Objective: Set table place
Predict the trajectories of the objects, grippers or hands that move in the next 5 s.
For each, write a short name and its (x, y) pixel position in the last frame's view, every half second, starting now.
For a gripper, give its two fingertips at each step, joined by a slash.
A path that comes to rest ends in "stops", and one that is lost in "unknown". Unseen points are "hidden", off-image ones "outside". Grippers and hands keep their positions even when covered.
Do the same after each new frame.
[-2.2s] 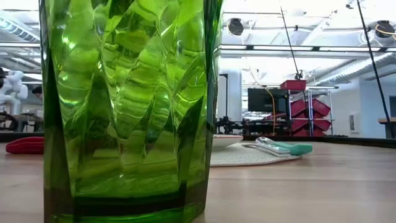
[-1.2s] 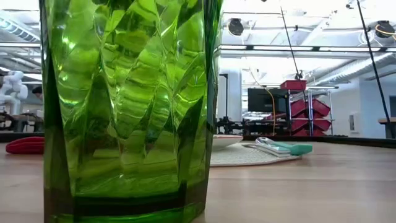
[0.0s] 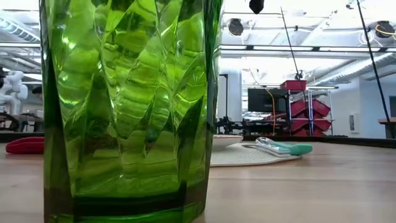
right gripper: outside outside outside outside outside outside (222, 66)/(231, 70) (218, 83)/(227, 86) (212, 110)/(221, 112) (207, 137)/(214, 138) (209, 137)/(212, 138)

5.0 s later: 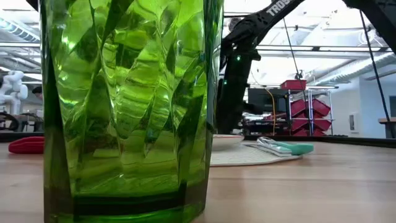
right gripper: (209, 137)/(212, 138) (205, 93)/(208, 95) (219, 38)/(222, 40) outside outside outside outside outside outside outside outside

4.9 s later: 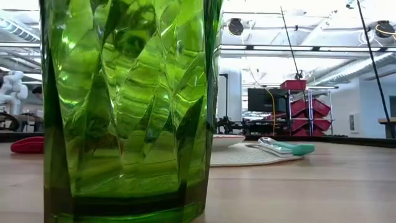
left gripper: (136, 50)/(134, 50) (121, 85)/(119, 85) (105, 121)/(103, 121) (99, 133)/(96, 133) (102, 133)/(93, 133) (99, 102)/(88, 103) (93, 43)/(82, 45) outside outside outside outside

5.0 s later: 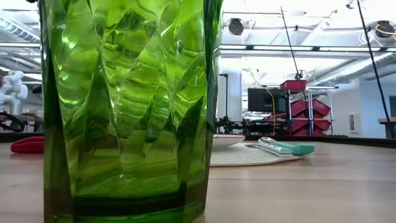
green faceted drinking glass: (130, 93) (130, 93) (121, 85) (99, 54) (175, 48) (219, 79) (224, 110) stops
right gripper: outside outside outside outside (219, 37)/(223, 41) (228, 70)/(232, 71) (233, 100)/(237, 100) (232, 102)/(238, 102) (232, 54)/(241, 59) outside outside

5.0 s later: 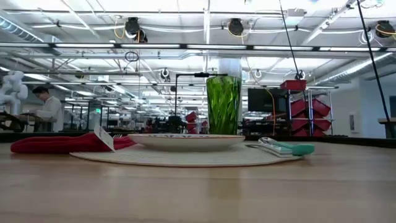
left gripper: outside outside outside outside outside (93, 38)/(58, 10) (95, 50)/(61, 17) stops
right gripper: outside outside outside (316, 28)/(330, 13) (316, 35)/(330, 23) (315, 43)/(330, 31) (314, 48)/(330, 35) (314, 48)/(330, 35) (314, 48)/(330, 35) (314, 48)/(330, 35) (317, 46)/(334, 33)

